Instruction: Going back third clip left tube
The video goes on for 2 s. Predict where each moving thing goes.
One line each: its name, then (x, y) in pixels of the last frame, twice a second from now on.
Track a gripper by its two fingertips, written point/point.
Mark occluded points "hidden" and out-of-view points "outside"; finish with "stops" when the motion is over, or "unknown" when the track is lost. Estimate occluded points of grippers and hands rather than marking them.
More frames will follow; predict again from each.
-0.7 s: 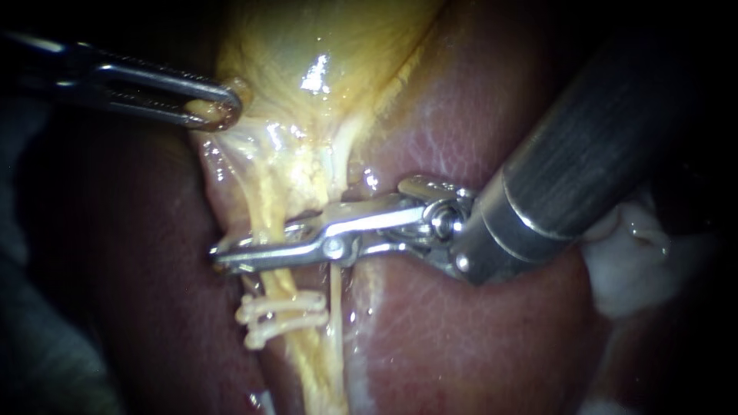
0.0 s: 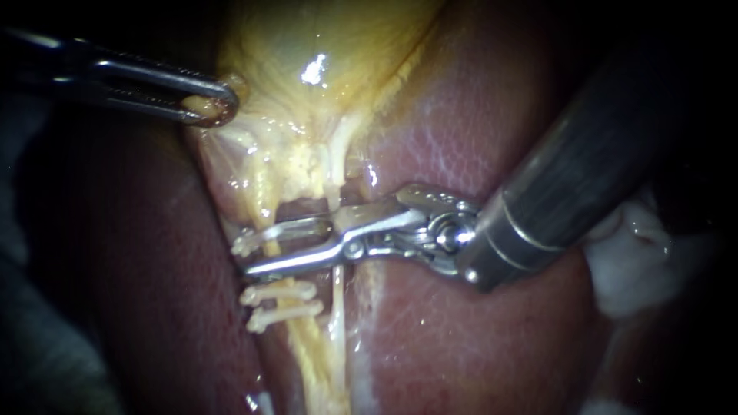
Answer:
white surgical clip: (269, 236) (266, 236) (257, 236) (268, 239) (297, 251)
gallbladder with tubes: (314, 115) (313, 115) (312, 114) (321, 117) (344, 122)
left gripper: (238, 97)/(231, 116) (235, 96)/(228, 115) (235, 95)/(228, 114) (254, 101)/(247, 119) (310, 116)/(301, 136)
right gripper: (239, 236)/(243, 273) (313, 232)/(317, 290) (390, 222)/(393, 296) (450, 191)/(452, 269) (454, 189)/(457, 267)

